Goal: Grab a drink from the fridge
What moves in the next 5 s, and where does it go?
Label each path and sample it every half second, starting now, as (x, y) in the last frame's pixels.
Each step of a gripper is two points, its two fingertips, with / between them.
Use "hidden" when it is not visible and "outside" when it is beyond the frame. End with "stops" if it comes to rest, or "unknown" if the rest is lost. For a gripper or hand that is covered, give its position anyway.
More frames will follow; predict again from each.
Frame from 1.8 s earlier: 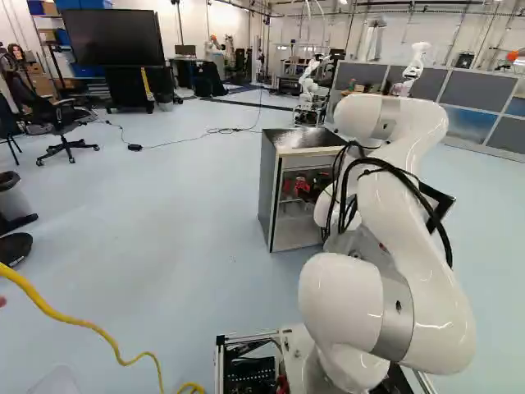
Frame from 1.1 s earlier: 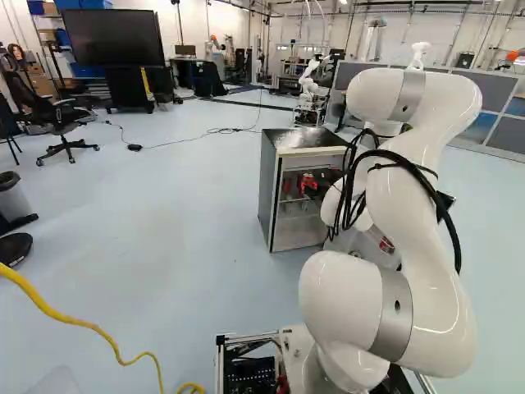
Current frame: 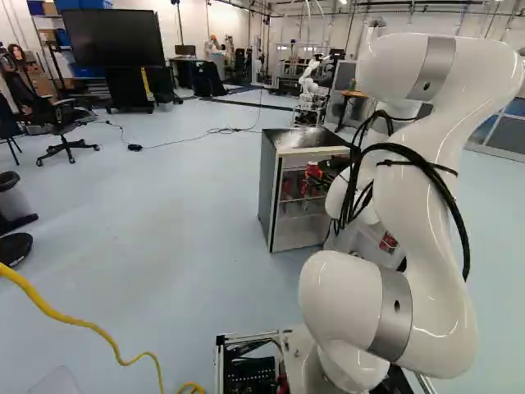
red soda can: (313, 172) (315, 164) (316, 156) (314, 147) (311, 141) (308, 138) (305, 135) (304, 134) (303, 135) stops
robot gripper: (307, 175)/(320, 171) (309, 167)/(322, 163) (310, 160)/(322, 156) (308, 151)/(322, 148) (306, 146)/(318, 143) (303, 142)/(315, 139) (300, 140)/(313, 136) (299, 137)/(311, 135) (297, 138)/(310, 136) (296, 140)/(309, 137) (293, 142)/(312, 138)

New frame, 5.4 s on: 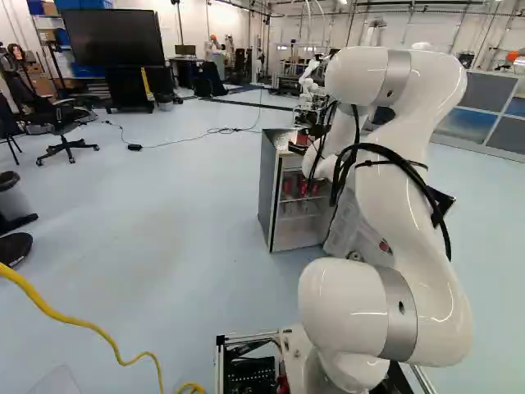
robot gripper: (288, 144)/(317, 138) (292, 142)/(322, 137) (302, 141)/(332, 136) (315, 140)/(346, 135) (330, 140)/(360, 136) (348, 140)/(377, 137) (364, 141)/(393, 139) (379, 143)/(409, 142) (394, 149)/(423, 149) (406, 158)/(436, 160) (410, 167)/(441, 169)

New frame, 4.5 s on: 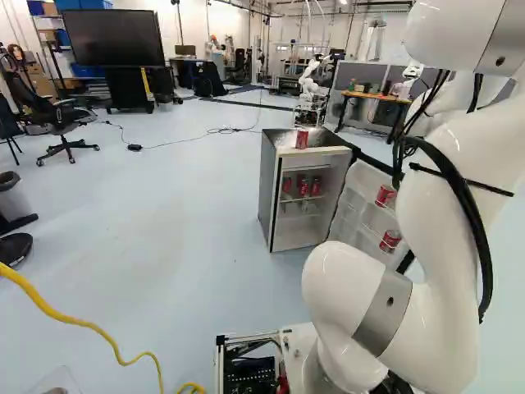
robot gripper: (406, 158)/(436, 160) (410, 167)/(441, 169) (414, 175)/(445, 179) (418, 183)/(450, 188) (418, 186)/(451, 191) (417, 187)/(451, 192) (416, 187)/(450, 192) (411, 185)/(447, 190) (407, 184)/(443, 189) (404, 183)/(441, 188) (400, 181)/(438, 187)

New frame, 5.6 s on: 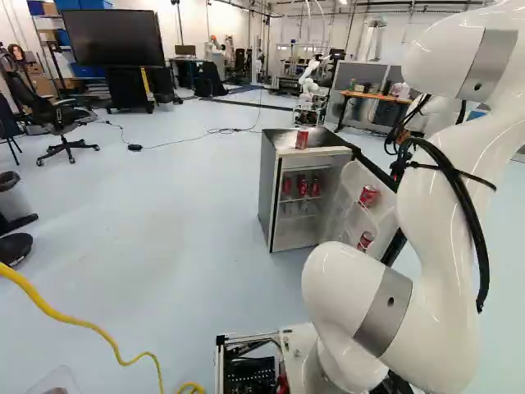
mini fridge door: (366, 222) (359, 223) (354, 223) (350, 223) (345, 224) (339, 224) (334, 224) (329, 224) (323, 223) (319, 222) (317, 220)
robot gripper: (392, 178)/(432, 185) (385, 178)/(427, 185) (379, 178)/(421, 185) (372, 179)/(415, 185) (366, 180)/(408, 186) (359, 180)/(402, 188) (352, 182)/(394, 189) (345, 182)/(386, 190) (336, 182)/(376, 191) (328, 181)/(367, 189) (319, 180)/(357, 186)

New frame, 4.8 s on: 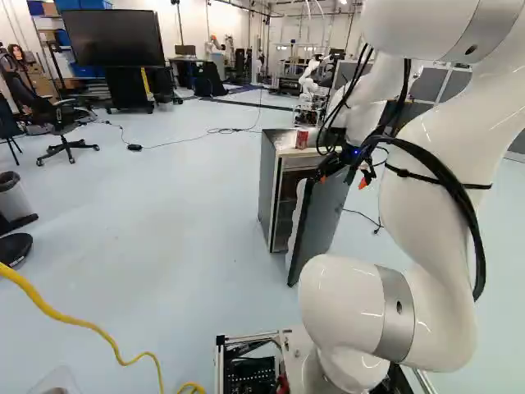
mini fridge door: (317, 221) (316, 219) (314, 217) (313, 215) (312, 210) (311, 206) stops
robot gripper: (322, 181)/(361, 187) (314, 180)/(351, 185) (312, 181)/(348, 185) (310, 181)/(345, 184) (310, 178)/(344, 182) (309, 176)/(344, 179) (308, 170)/(338, 172) (307, 165)/(333, 168) (306, 166)/(331, 174) (306, 167)/(329, 181) (305, 167)/(328, 183)

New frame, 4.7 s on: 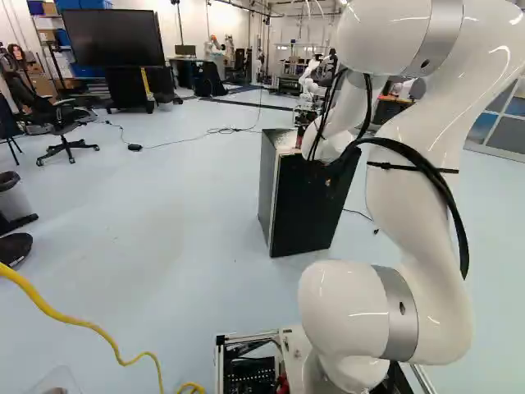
robot gripper: (306, 167)/(328, 183) (305, 167)/(327, 182) (304, 166)/(326, 181) (307, 167)/(329, 185) (309, 166)/(330, 185) (303, 159)/(327, 180) (295, 150)/(323, 174) (288, 143)/(319, 168) (286, 140)/(316, 165) (289, 140)/(314, 158) (295, 140)/(311, 146)

